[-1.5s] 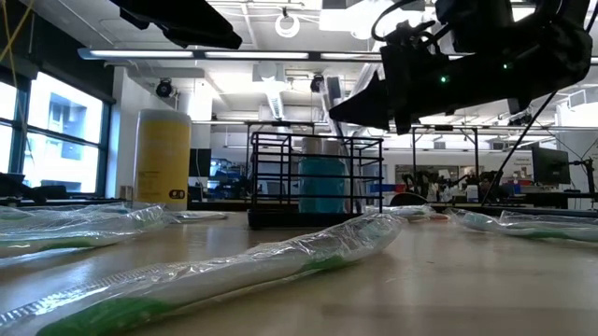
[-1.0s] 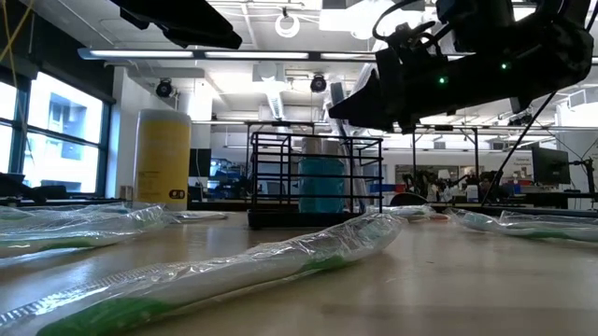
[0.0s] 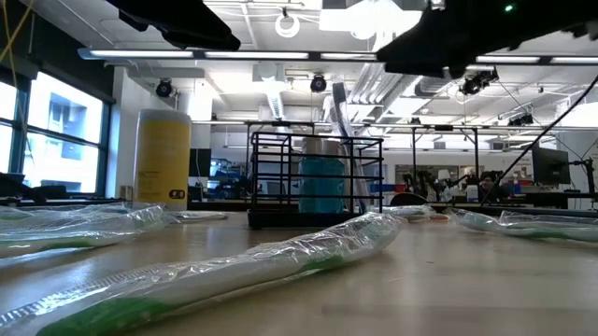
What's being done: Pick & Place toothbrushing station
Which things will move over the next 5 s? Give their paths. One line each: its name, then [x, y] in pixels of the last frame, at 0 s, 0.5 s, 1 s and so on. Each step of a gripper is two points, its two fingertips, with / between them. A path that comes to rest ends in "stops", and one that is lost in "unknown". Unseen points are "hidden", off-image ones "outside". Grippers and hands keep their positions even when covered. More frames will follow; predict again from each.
wrapped green toothbrush: [533, 228] [533, 228] [533, 228] [536, 228] [525, 225] [510, 190] [464, 94] [388, 18] [368, 62] [354, 108] [354, 128]
robot's right gripper: [377, 58]/[385, 68] [500, 65]/[485, 104] [495, 181]/[501, 201] [482, 227]/[494, 236] [485, 243]/[488, 240] [467, 213]/[468, 213] [415, 57]/[415, 58] outside [366, 11]/[365, 11] [350, 72]/[350, 72] [351, 87]/[352, 87]

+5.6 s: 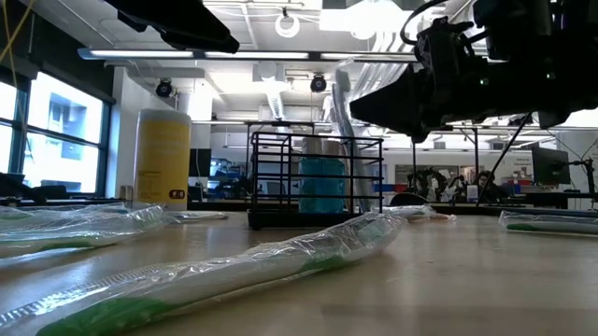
wrapped green toothbrush: [65, 234] [65, 234] [65, 234] [65, 234] [63, 235] [51, 235] [56, 205] [129, 93] [238, 48] [280, 76] [278, 95]
robot's left gripper: [237, 47]/[227, 37] [226, 63]/[217, 52] [155, 101]/[160, 73] [73, 180]/[99, 158] [94, 231]/[121, 220] [33, 274]/[45, 277] [84, 241]/[85, 242] [198, 34]/[198, 34] [270, 4]/[270, 4] [299, 40]/[299, 40] [302, 50]/[302, 50]
robot's right gripper: [351, 107]/[353, 113] [361, 55]/[363, 69] [381, 35]/[383, 48] [392, 17]/[392, 32] [393, 13]/[393, 26] [399, 7]/[397, 22] [400, 9]/[398, 22] [399, 23]/[398, 35] [400, 21]/[399, 34] [400, 26]/[399, 39] [400, 29]/[399, 42]

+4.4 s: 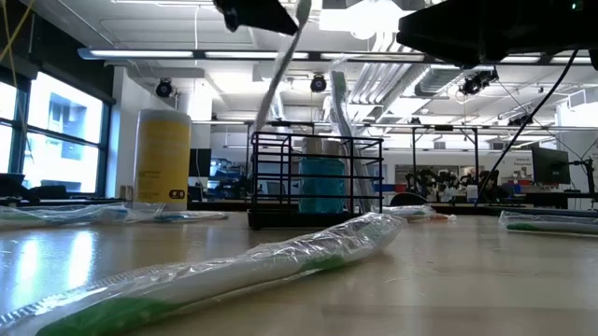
wrapped green toothbrush: [280, 72] [279, 91] [277, 111] [276, 131] [277, 142] stops
robot's left gripper: [297, 32]/[297, 32] [303, 45]/[303, 45] [288, 79]/[288, 79] [281, 90]/[281, 90] [283, 106]/[283, 106] [283, 107]/[283, 107] [283, 106]/[285, 104] [282, 75]/[284, 69] [248, 45]/[246, 36] [183, 94]/[178, 80] [57, 155]/[55, 143]

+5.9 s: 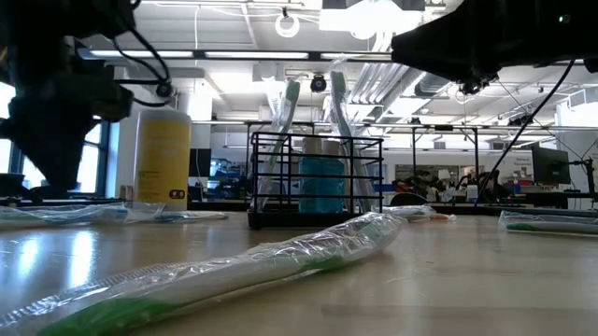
wrapped teal-green toothbrush: [51, 217] [51, 217] [51, 217] [51, 217] [61, 194] [110, 109] [215, 14] [267, 46] [281, 80] [268, 107] [266, 110]
robot's left gripper: [65, 186]/[72, 184] [85, 194]/[94, 193] [80, 203]/[89, 204] [72, 220]/[79, 223] [89, 209]/[89, 209] [180, 92]/[180, 92] outside outside [302, 35]/[302, 35] [280, 61]/[280, 61] [279, 60]/[279, 60]

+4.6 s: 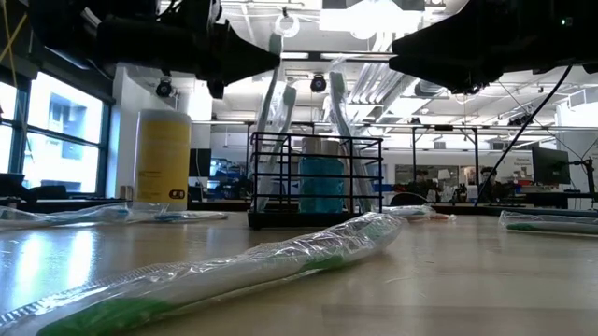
wrapped teal-green toothbrush: [265, 112] [266, 109] [275, 119] [276, 128] [276, 137] [271, 142] [264, 141] stops
robot's left gripper: [279, 62]/[279, 62] [279, 56]/[279, 56] [287, 66]/[287, 66] [287, 76]/[287, 76] [289, 94]/[289, 93] [287, 104]/[287, 103] [285, 98]/[288, 88] [257, 60]/[256, 46] [142, 81]/[118, 56] outside [13, 188]/[8, 189]
robot's right gripper: [394, 49]/[391, 64] [394, 48]/[391, 63] [393, 49]/[391, 64] [393, 50]/[391, 65] [393, 50]/[391, 65] [393, 50]/[391, 65] [393, 50]/[391, 65] [394, 53]/[391, 67] [394, 55]/[391, 69] [392, 54]/[390, 69] [384, 59]/[382, 73]

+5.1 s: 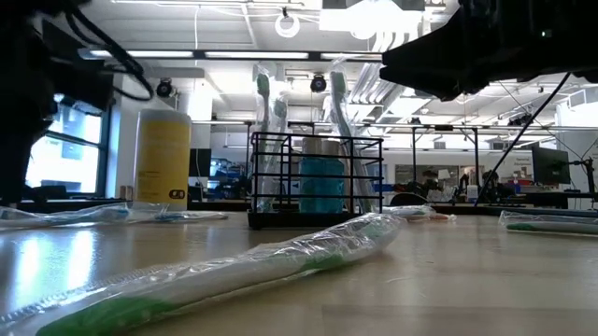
wrapped light blue toothbrush: [75, 216] [73, 216] [64, 195] [96, 89] [163, 3] [366, 7] [448, 5] [491, 16] [485, 47] [466, 82] [447, 118]
wrapped dark blue toothbrush: [176, 217] [176, 217] [205, 221] stops
robot's left gripper: [15, 195]/[12, 198] outside outside outside [159, 31]/[159, 32] [323, 20]/[323, 20] [360, 17]/[360, 17] [373, 44]/[373, 44] [376, 39]/[376, 39] [386, 36]/[385, 37] outside/[360, 1]
robot's right gripper: [384, 60]/[381, 73] [384, 59]/[381, 73] [384, 59]/[381, 73] [387, 49]/[381, 70] outside/[393, 27] outside/[378, 61] outside/[376, 63] [405, 4]/[378, 64] [399, 30]/[378, 75] [387, 63]/[386, 64] [383, 59]/[383, 61]

